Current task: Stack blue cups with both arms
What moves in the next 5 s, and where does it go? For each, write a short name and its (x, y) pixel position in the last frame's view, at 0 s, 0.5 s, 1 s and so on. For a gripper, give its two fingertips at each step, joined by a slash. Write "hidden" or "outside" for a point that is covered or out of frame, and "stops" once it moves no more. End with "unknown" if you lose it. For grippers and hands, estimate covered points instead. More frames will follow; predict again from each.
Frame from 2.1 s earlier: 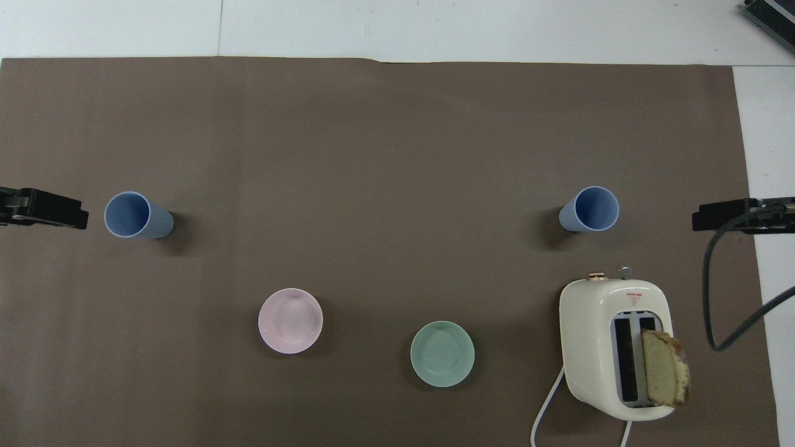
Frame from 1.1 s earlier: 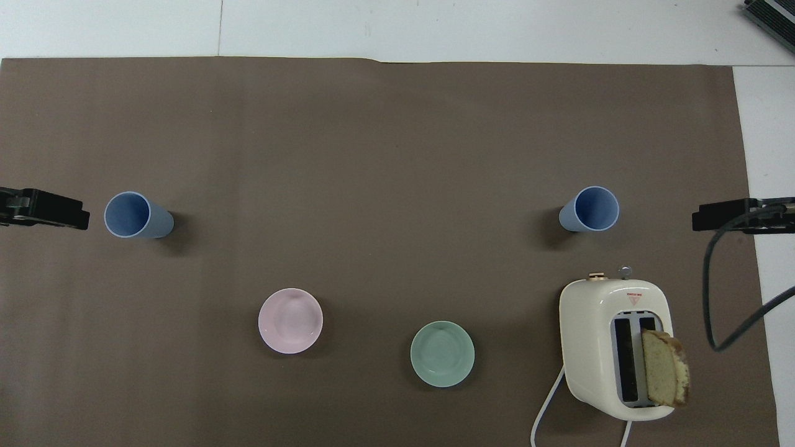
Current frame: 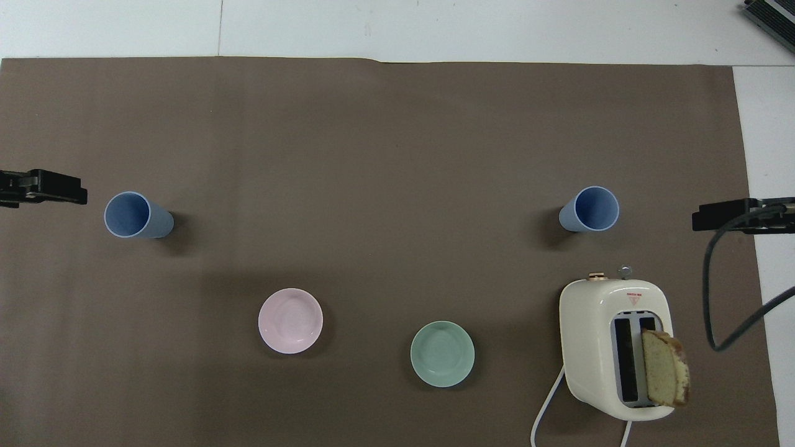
blue cup: (139, 216) (139, 216) (139, 216) (145, 206) (217, 175) (328, 198) (373, 211) (380, 214) stops
robot's left gripper: (102, 195)/(49, 202) (124, 206)/(75, 213) (127, 213)/(100, 218) (115, 196)/(113, 196) (195, 177)/(193, 177) (331, 208)/(328, 209) (359, 218)/(357, 218) (361, 218)/(359, 218) (364, 215)/(355, 218) (330, 186)/(282, 199) (238, 190)/(182, 195)

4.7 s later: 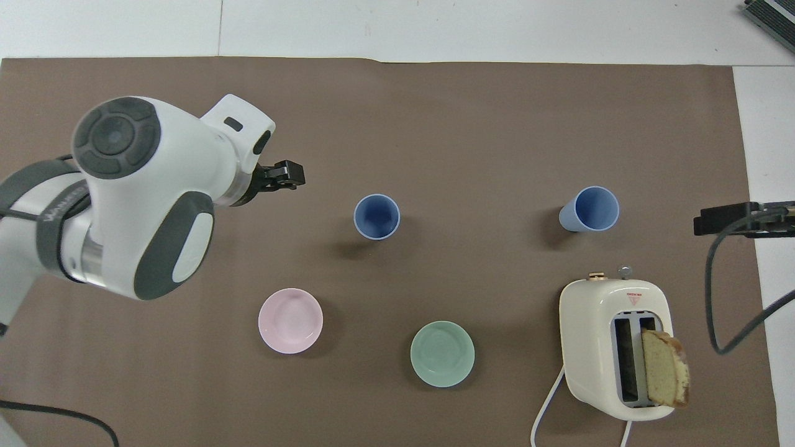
blue cup: (589, 210) (589, 210) (589, 210) (589, 210) (589, 210) (589, 210) (589, 210) (589, 210) (590, 211) (573, 201) (544, 190)
robot's left gripper: (288, 182)/(235, 193) (206, 196)/(150, 196) (150, 205)/(90, 201) (105, 210)/(35, 206) (91, 216)/(18, 212) (78, 222)/(2, 218) stops
robot's right gripper: (773, 228)/(699, 226) (774, 230)/(701, 228) (754, 237)/(686, 234) (713, 240)/(656, 234) (674, 227)/(624, 222) (657, 225)/(610, 220) (639, 217)/(594, 214) (619, 218)/(595, 216) (607, 216)/(605, 216) (579, 202)/(576, 202) (524, 197)/(521, 197)

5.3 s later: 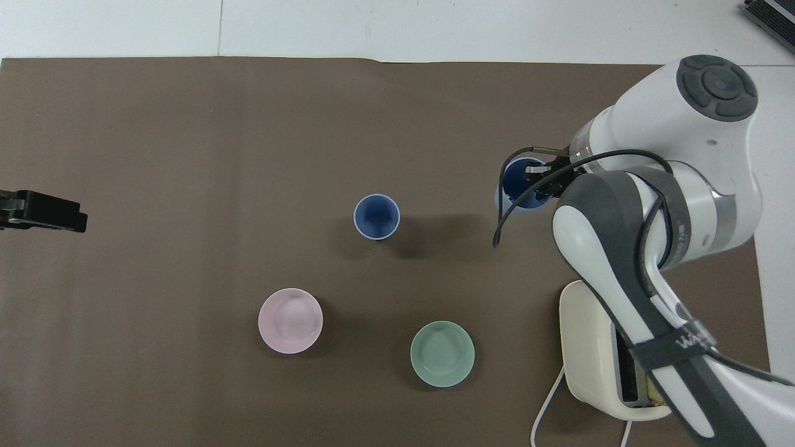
blue cup: (525, 185) (428, 205) (398, 202) (380, 204) (380, 208) (382, 213) stops
robot's right gripper: (480, 209)/(478, 208) (432, 209)/(429, 209) (410, 209)/(408, 208) (401, 210)/(399, 209) (401, 215)/(399, 215) (404, 223)/(402, 223) (418, 224)/(388, 220) (436, 217)/(389, 213) (491, 195)/(438, 186) (597, 189)/(537, 182) (685, 188)/(618, 188)

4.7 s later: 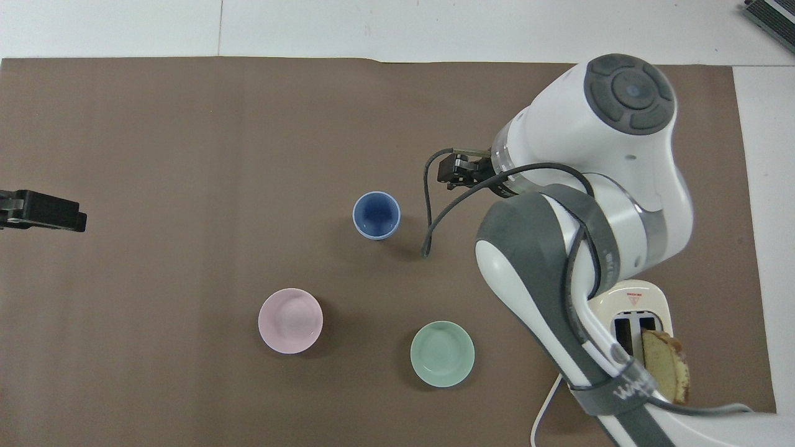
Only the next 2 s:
robot's right gripper: (639, 190)/(577, 183) (695, 187)/(626, 187) (728, 200)/(656, 197) (745, 203)/(674, 196) (746, 204)/(674, 197)

